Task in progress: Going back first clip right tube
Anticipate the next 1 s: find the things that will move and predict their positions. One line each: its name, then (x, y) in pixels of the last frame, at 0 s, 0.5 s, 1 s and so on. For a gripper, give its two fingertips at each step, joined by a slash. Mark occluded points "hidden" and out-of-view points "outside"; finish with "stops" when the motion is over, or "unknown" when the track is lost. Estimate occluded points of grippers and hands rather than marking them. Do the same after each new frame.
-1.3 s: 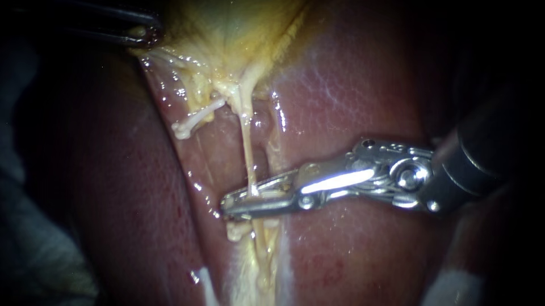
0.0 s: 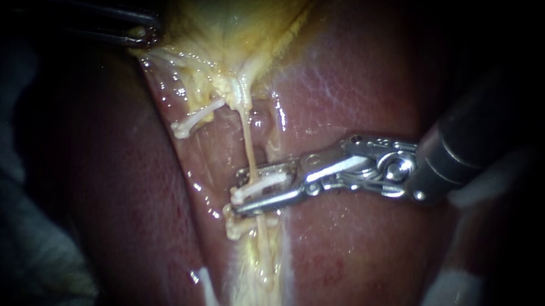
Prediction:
right gripper: (238, 174)/(237, 211) (239, 175)/(237, 210) (295, 156)/(295, 206)

